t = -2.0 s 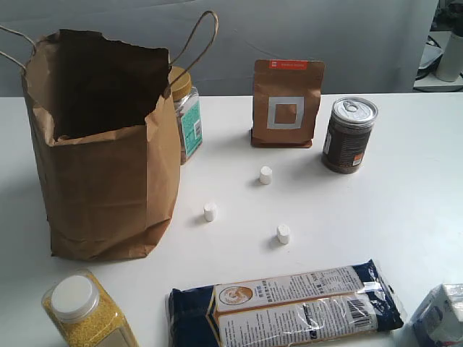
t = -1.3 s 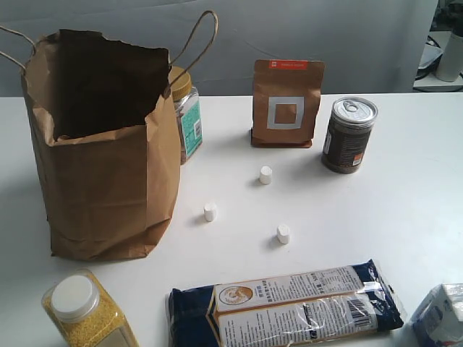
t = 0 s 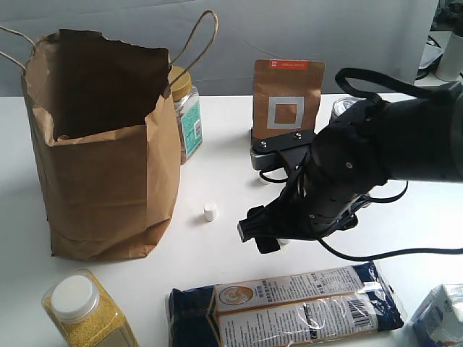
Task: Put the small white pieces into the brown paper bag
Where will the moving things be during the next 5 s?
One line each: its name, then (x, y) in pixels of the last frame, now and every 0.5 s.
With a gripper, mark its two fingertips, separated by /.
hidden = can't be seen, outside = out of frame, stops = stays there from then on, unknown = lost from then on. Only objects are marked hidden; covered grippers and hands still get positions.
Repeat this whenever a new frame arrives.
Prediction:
robot's right gripper: (261, 246)/(313, 230) (263, 247)/(309, 232) (274, 246)/(298, 238) (282, 235)/(285, 234) (290, 141)/(293, 140) (250, 8)/(254, 8) (104, 43)/(107, 42) (61, 74)/(129, 64) (65, 36)/(99, 31) (176, 95)/(176, 95) (278, 174)/(278, 174)

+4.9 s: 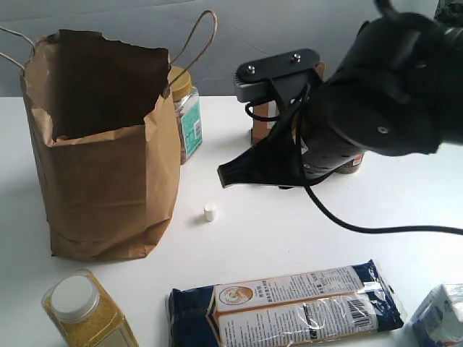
small white cylinder: hidden hidden (265, 175) hidden (281, 205) hidden hidden hidden hidden hidden hidden
robot's right gripper: (273, 173)/(273, 173) (260, 181)/(298, 171) (247, 173)/(281, 165) (258, 176)/(280, 171) (273, 184)/(278, 183) (286, 174)/(292, 173) (184, 102)/(191, 101) (78, 69)/(89, 66) (53, 79)/(116, 62) (147, 151)/(147, 151) (206, 201)/(212, 200)

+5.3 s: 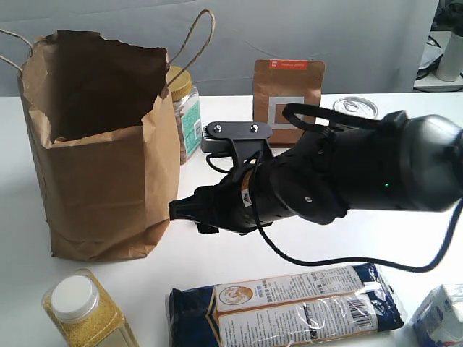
small white cylinder: hidden (210, 212) hidden hidden hidden (123, 74) hidden hidden hidden hidden hidden
robot's right gripper: (195, 218)/(231, 214) (188, 212)/(225, 209) (194, 214)/(227, 208) (219, 212)/(224, 211) (219, 216)/(225, 215) (136, 73)/(143, 73) (93, 87)/(129, 80) (76, 67)/(125, 56) (93, 40)/(93, 40) (289, 118)/(289, 118) (439, 158)/(439, 158)

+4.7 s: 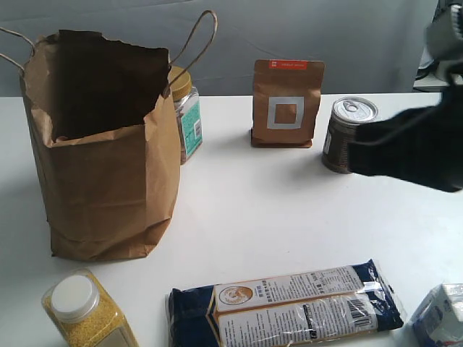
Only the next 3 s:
robot's right gripper: (360, 135)/(360, 135) outside outside outside outside outside outside

